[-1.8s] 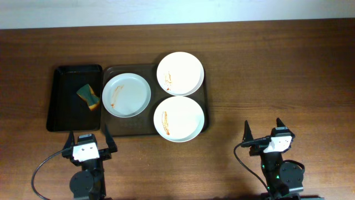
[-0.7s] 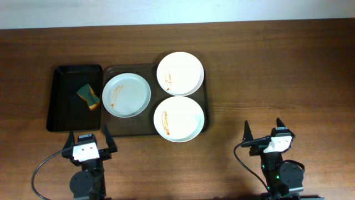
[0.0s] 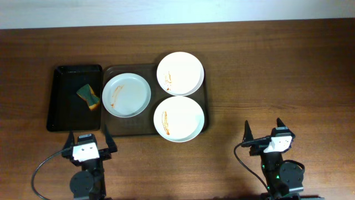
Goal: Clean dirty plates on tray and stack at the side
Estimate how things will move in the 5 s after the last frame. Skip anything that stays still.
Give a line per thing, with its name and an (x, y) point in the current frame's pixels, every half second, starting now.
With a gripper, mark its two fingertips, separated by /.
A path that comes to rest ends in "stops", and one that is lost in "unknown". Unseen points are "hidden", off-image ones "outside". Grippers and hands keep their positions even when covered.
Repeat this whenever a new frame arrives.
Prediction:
green and yellow sponge: (88, 97) (88, 97) (88, 97) (88, 97) (88, 97) (88, 97) (88, 97) (88, 97) (89, 97) (90, 98) (86, 88)
robot's left gripper: (73, 133)/(104, 127) (76, 131)/(107, 126) (83, 117)/(116, 119) (90, 77)/(120, 81) (94, 64)/(122, 67) (57, 81)/(85, 69) (56, 81)/(84, 69) (57, 82)/(85, 70) (74, 94)/(94, 81) (81, 98)/(95, 88) (88, 97)/(88, 97)
robot's right gripper: (247, 121)/(276, 118) (243, 122)/(272, 117) (245, 115)/(276, 108) (238, 96)/(266, 89) (216, 83)/(237, 81) (152, 71)/(173, 70) (146, 89)/(156, 90) (144, 94)/(149, 94) (147, 95)/(147, 95) stops

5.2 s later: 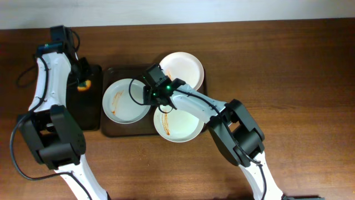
pale blue plate: (126, 101) (132, 101) (132, 102) (133, 101) (135, 99) (132, 97) (128, 102) (128, 103) (128, 102) (128, 102) (129, 99)
green and yellow sponge: (83, 82) (115, 96) (124, 97) (127, 99) (128, 103) (129, 94) (120, 100) (122, 101) (128, 101) (133, 100) (127, 81)
robot's left gripper: (82, 79)/(82, 79) (116, 95)/(116, 95) (133, 90)/(133, 90) (116, 118)/(116, 118) (128, 109)/(128, 109) (129, 86)/(129, 86) (127, 97)/(127, 97) (128, 103)/(128, 103) (119, 100)/(119, 100) (135, 96)/(135, 96) (130, 70)/(130, 70)

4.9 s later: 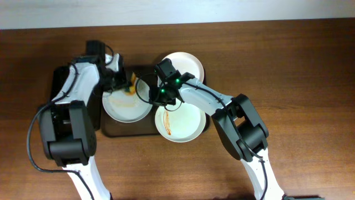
pale blue plate: (128, 100) (134, 95) (153, 75) (165, 63) (163, 61) (225, 69) (239, 76) (237, 83) (236, 89) stops
pale green plate: (180, 119) (180, 119) (180, 119) (180, 119) (180, 119) (180, 119) (180, 119) (180, 119) (180, 119) (171, 118) (145, 113)
green and yellow sponge: (130, 84) (115, 66) (116, 67) (116, 68) (116, 68) (116, 68) (117, 69) stops
robot's left gripper: (131, 83)/(131, 83) (116, 66)/(116, 66) (113, 67)/(113, 67) (116, 68)/(116, 68) (116, 68)/(116, 68) (116, 68)/(116, 68) (119, 68)/(119, 68) stops
robot's right gripper: (150, 102)/(150, 102) (157, 94)/(157, 94) (190, 75)/(190, 75) (183, 64)/(183, 64) (178, 64)/(179, 64) (255, 64)/(255, 64) (260, 92)/(261, 93) (211, 103)/(225, 105) (202, 117)/(207, 117) (193, 113)/(193, 113) (170, 110)/(170, 110)

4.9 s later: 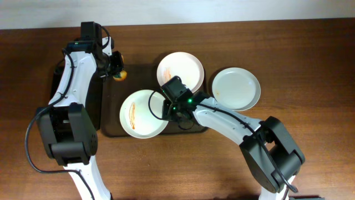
pale green plate: (145, 114) (146, 108) (145, 108) (144, 110) (143, 107) (140, 109) (138, 110) (136, 109) (135, 107) (138, 103) (138, 103)
green and yellow sponge: (119, 69) (120, 75) (123, 83) (128, 106) (131, 107) (127, 108) (125, 112) (126, 111) (127, 109) (129, 106) (127, 98)
robot's left gripper: (119, 68)/(119, 68) (120, 74)/(120, 74) (123, 83)/(123, 83) (131, 114)/(131, 114) (147, 111)/(147, 111) (117, 106)/(117, 106) (136, 106)/(136, 106) (135, 94)/(135, 94) (128, 109)/(128, 109) (125, 106)/(125, 106) (150, 100)/(150, 100)
robot's right gripper: (169, 114)/(169, 114) (168, 103)/(176, 105) (168, 108)/(168, 108) (166, 108)/(166, 108) (166, 107)/(166, 107) (161, 109)/(161, 109) (163, 107)/(163, 107) (159, 107)/(160, 107) (158, 109)/(158, 109) (160, 107)/(160, 107) (161, 106)/(161, 106)

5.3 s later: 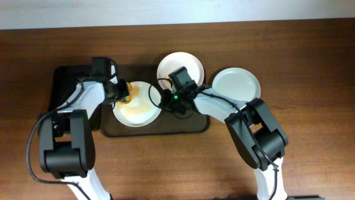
pale green plate: (137, 104) (139, 102) (139, 100) (142, 103) (165, 107) (178, 96) (179, 81) (200, 85) (222, 88) (231, 89) (232, 88)
green and yellow sponge: (125, 93) (141, 103) (135, 93) (130, 80) (128, 73) stops
robot's left gripper: (124, 94)/(124, 94) (144, 106)/(144, 106) (117, 107)/(117, 107) (131, 70)/(131, 70) (128, 70)/(128, 70) stops
robot's right gripper: (161, 106)/(161, 106) (160, 107)/(160, 107) (159, 108)/(159, 108) (160, 109)/(160, 109) (186, 100)/(186, 100) (211, 87)/(211, 87) (200, 86)/(200, 86) (233, 80)/(233, 80) (261, 93)/(261, 94) (221, 78)/(232, 80) (185, 98)/(192, 99)

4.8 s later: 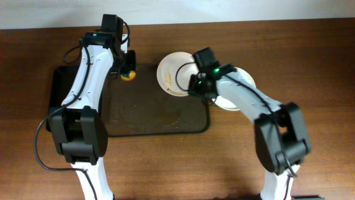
pale pink plate: (180, 74) (179, 68) (179, 68) (157, 96) (155, 96) (155, 96) (154, 96) (154, 94) stops
green and yellow sponge: (128, 72) (128, 72) (128, 72) (128, 71) (128, 71) (128, 71) (128, 71) (128, 71) (132, 83) (147, 95) (145, 94)
robot's left gripper: (128, 68)/(128, 68) (128, 68)/(128, 68) (128, 68)/(128, 68) (128, 68)/(128, 68) (128, 67)/(128, 67) (128, 67)/(128, 67) (128, 67)/(128, 67) (128, 67)/(128, 67) (130, 83)/(130, 83) (148, 94)/(148, 94) (138, 80)/(138, 80)
robot's right gripper: (191, 89)/(200, 91) (173, 103)/(179, 104) (176, 86)/(193, 91) (156, 116)/(173, 117) (164, 88)/(181, 83) (168, 92)/(177, 90) (176, 98)/(177, 98) (170, 92)/(176, 92) (176, 93)/(176, 93) stops

